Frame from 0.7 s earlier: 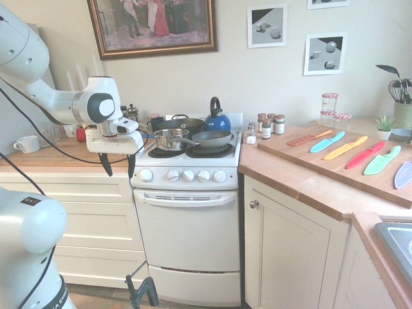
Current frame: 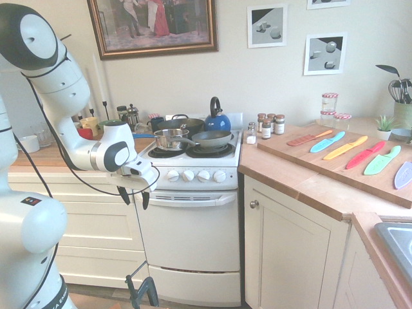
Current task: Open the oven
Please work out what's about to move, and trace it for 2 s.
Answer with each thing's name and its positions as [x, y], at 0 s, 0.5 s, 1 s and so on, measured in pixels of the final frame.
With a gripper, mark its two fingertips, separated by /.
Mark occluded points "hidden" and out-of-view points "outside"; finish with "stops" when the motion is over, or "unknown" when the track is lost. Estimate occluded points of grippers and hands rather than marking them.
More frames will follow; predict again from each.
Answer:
robot gripper: [128, 205]/[145, 210] [148, 203]/[165, 206] [153, 199]/[170, 201] [159, 202]/[177, 203] [165, 207]/[183, 207]

